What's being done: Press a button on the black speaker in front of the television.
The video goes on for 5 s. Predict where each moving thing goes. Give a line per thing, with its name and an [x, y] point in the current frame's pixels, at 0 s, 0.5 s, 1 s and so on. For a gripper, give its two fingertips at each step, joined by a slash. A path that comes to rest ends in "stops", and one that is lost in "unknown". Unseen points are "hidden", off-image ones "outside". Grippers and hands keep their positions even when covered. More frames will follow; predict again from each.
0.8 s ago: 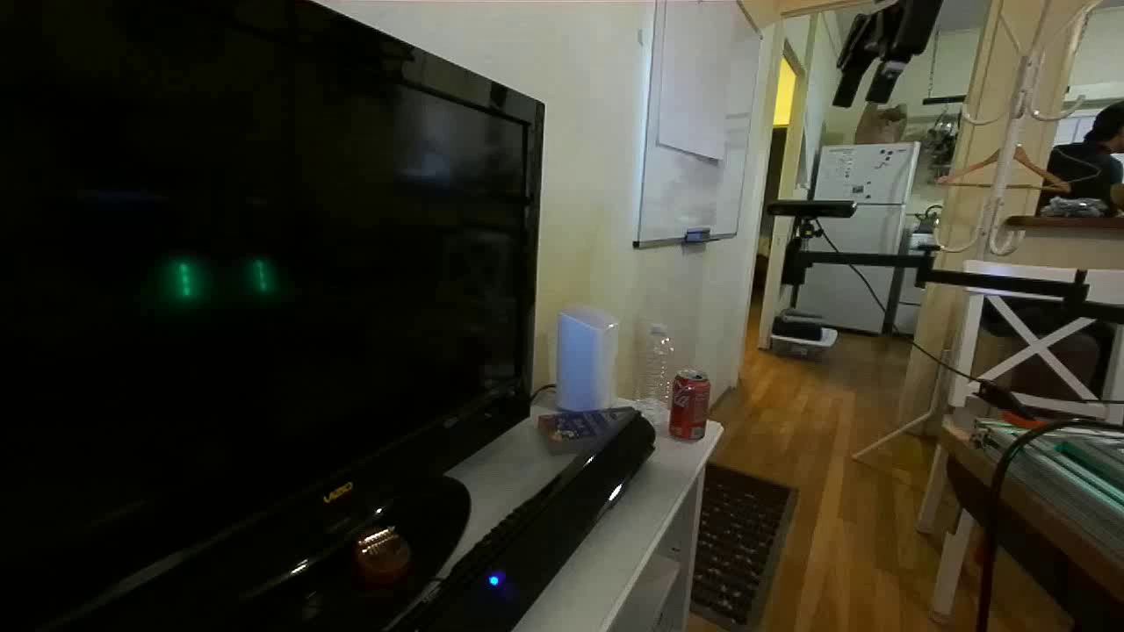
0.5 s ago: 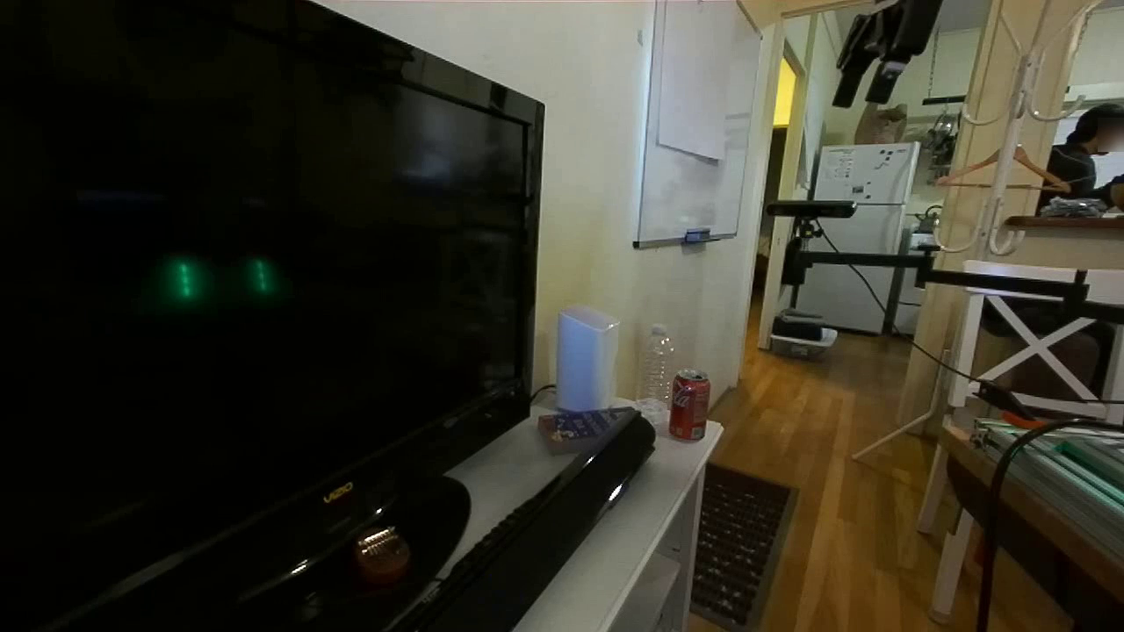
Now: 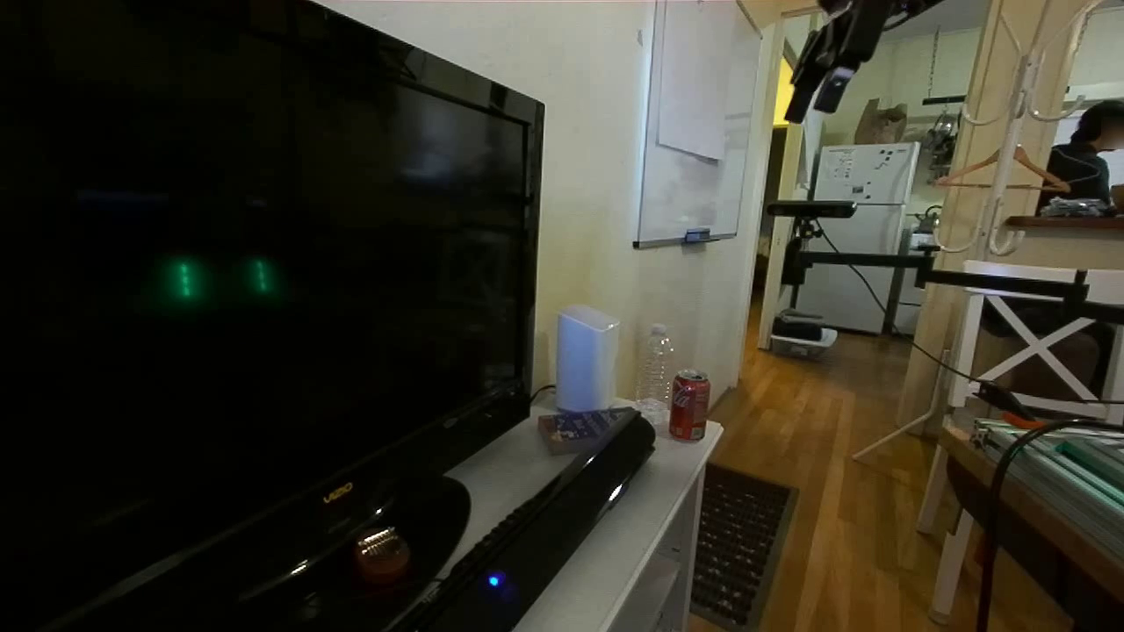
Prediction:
gripper: [794, 123]/[820, 113] [689, 202]/[696, 192] [642, 238]/[637, 228] [615, 277]/[609, 275] [554, 366]/[532, 380] [552, 372]/[528, 389] [525, 428]/[495, 447] [487, 493]/[478, 499] [471, 515]/[471, 516] [475, 531]/[475, 531] [475, 537]/[475, 537]

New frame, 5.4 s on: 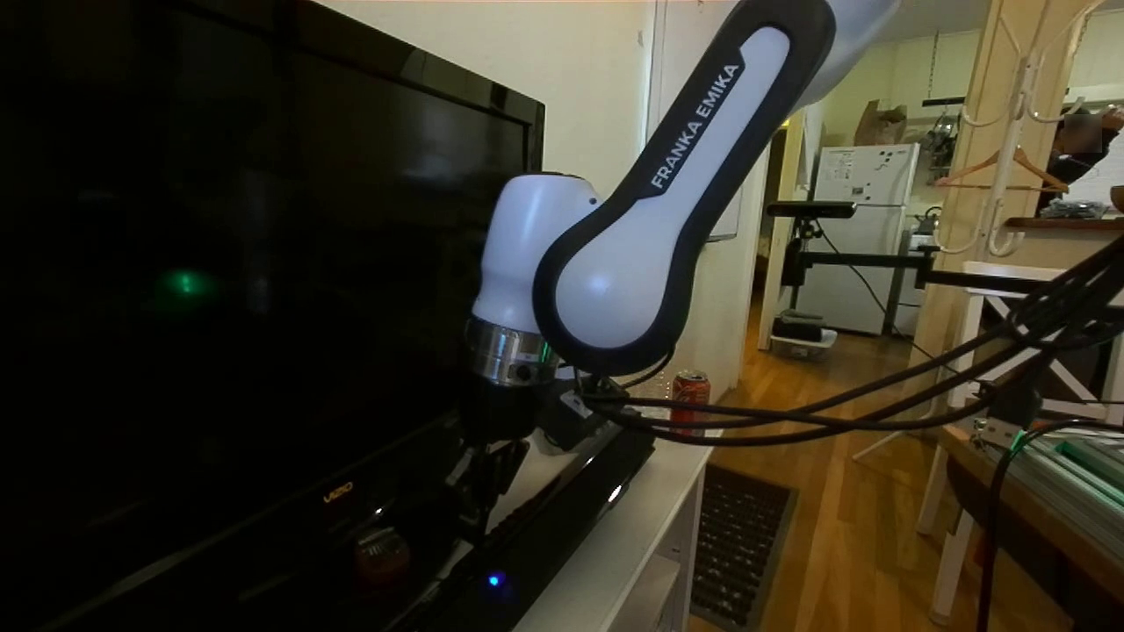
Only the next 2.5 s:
gripper: [472, 538]/[471, 539] [475, 549]/[475, 549] [474, 549]/[473, 549] [454, 531]/[453, 532] [459, 500]/[447, 508] [507, 414]/[457, 435]

